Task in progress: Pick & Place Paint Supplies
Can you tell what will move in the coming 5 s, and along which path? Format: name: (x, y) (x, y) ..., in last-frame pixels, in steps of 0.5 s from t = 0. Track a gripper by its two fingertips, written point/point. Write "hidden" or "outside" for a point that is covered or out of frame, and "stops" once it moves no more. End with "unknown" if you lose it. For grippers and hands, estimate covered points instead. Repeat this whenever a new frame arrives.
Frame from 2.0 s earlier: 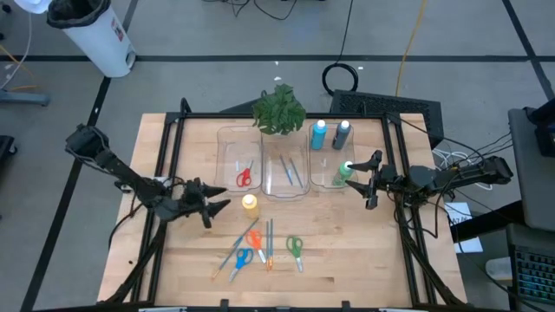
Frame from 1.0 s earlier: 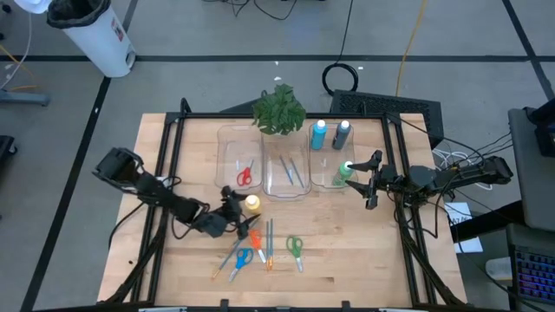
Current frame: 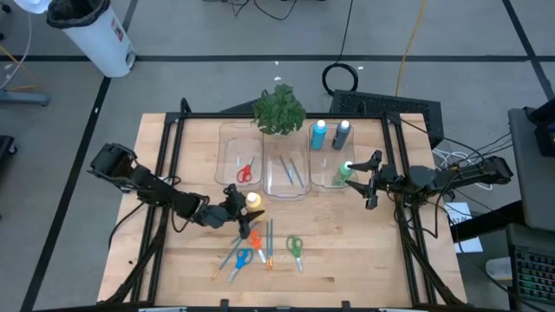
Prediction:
yellow paint bottle: (255, 205) (255, 205) (256, 202) (258, 202) (265, 203) (272, 203) (276, 204) (276, 204) (276, 205) (295, 185) (317, 168)
robot's left gripper: (262, 202)/(265, 211) (262, 201)/(265, 210) (262, 197)/(266, 206) (266, 198)/(270, 207) (279, 200)/(282, 210) (280, 200)/(284, 209) (280, 200)/(284, 209) (281, 200)/(285, 209) (281, 200)/(284, 209) stops
robot's right gripper: (345, 180)/(347, 167) (345, 180)/(347, 167) (345, 180)/(347, 167) (345, 180)/(347, 166) (335, 187)/(335, 173) (293, 197)/(294, 181) (278, 202)/(278, 188) (276, 204)/(276, 191) (274, 204)/(274, 195) (290, 191)/(290, 184) (320, 163)/(322, 156)

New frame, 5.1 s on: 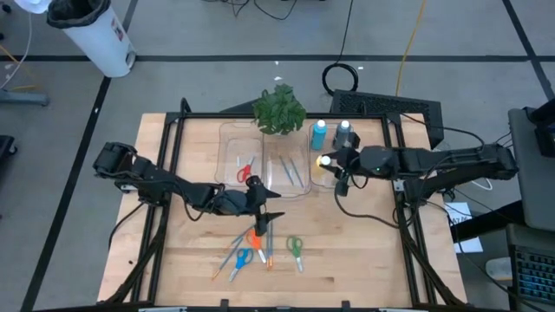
robot's left gripper: (282, 196)/(285, 213) (282, 195)/(286, 212) (282, 195)/(286, 211) (282, 195)/(286, 212) (282, 196)/(286, 211) (280, 209)/(282, 224) (271, 219)/(274, 234) (265, 230)/(267, 245) (247, 238)/(249, 254) (233, 231)/(238, 245) (220, 236)/(226, 250)
robot's right gripper: (320, 163)/(322, 156) (321, 171)/(323, 165) (318, 176)/(322, 166) (317, 179)/(321, 163) (328, 182)/(329, 165) (338, 202)/(335, 183) stops

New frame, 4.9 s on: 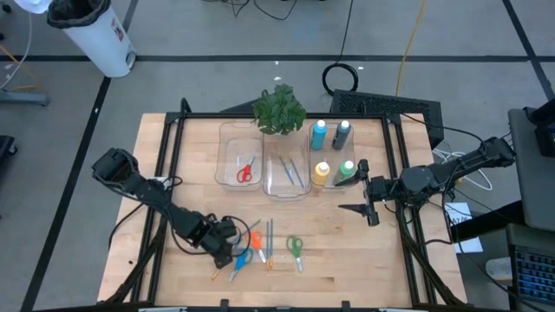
blue paintbrush: (245, 233) (245, 233) (245, 233) (245, 231) (248, 224) (263, 211) (277, 198) (282, 179) (279, 163) (283, 161) (285, 163)
robot's left gripper: (221, 236)/(227, 250) (220, 236)/(225, 249) (225, 235)/(228, 239) (225, 234)/(225, 234) (229, 228)/(229, 228) (245, 223)/(245, 223) (268, 207)/(268, 207) (273, 192)/(273, 192) (273, 176)/(273, 176) (277, 175)/(277, 175) (280, 178)/(280, 178)

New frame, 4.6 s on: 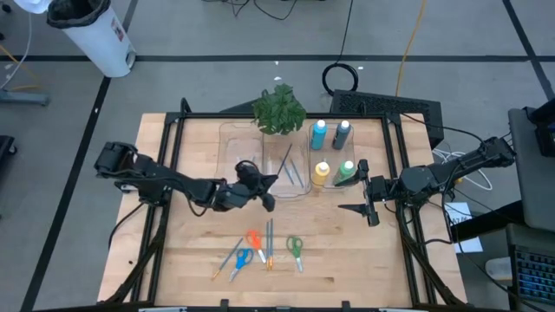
blue paintbrush: (284, 161) (286, 163) (287, 164) (286, 163) (285, 163) (284, 167) (281, 169) (277, 170) stops
robot's left gripper: (277, 176)/(277, 176) (281, 179)/(281, 179) (281, 180)/(281, 180) (281, 179)/(281, 179) (281, 179)/(281, 179) (281, 179)/(281, 179) (278, 176)/(284, 181) (274, 211)/(274, 224) (228, 266)/(228, 276) (227, 284)/(227, 295) (220, 272)/(221, 283)

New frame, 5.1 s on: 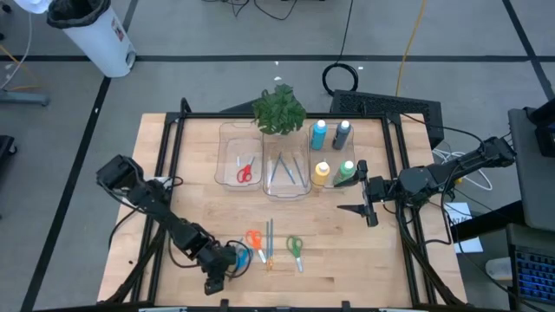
blue paintbrush: (227, 259) (227, 259) (227, 258) (227, 256) (227, 238) (226, 229) (226, 229) (226, 229) (226, 230) (241, 226) (266, 205)
robot's left gripper: (222, 270)/(223, 280) (223, 268)/(224, 274) (222, 265)/(222, 266) (223, 262)/(223, 262) (224, 241)/(224, 242) (210, 231)/(212, 234) (206, 225)/(211, 236) (211, 232)/(212, 237) (211, 236)/(211, 236) (222, 234)/(222, 234) (258, 205)/(258, 205)

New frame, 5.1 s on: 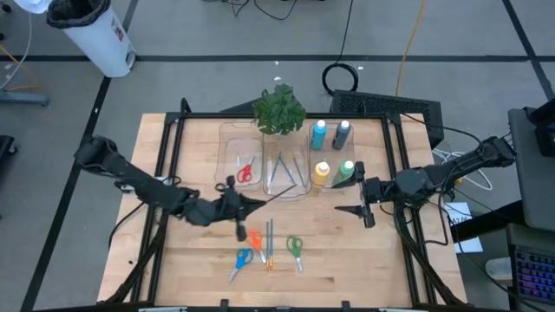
blue paintbrush: (271, 199) (293, 200) (295, 198) (296, 198) (297, 198) (311, 192) (308, 181) (294, 178) (289, 180) stops
robot's left gripper: (266, 202)/(266, 202) (295, 199)/(295, 199) (296, 199)/(296, 199) (296, 199)/(296, 199) (296, 201)/(296, 201) (286, 184)/(288, 194) (267, 150)/(274, 164) stops
robot's right gripper: (335, 207)/(332, 188) (323, 202)/(322, 183) (304, 203)/(304, 184) (302, 199)/(302, 191) (301, 197)/(301, 196) (307, 194)/(307, 194) (301, 175)/(301, 175) (286, 172)/(286, 172) (288, 177)/(288, 176) (287, 178)/(289, 175) (284, 180)/(286, 174)

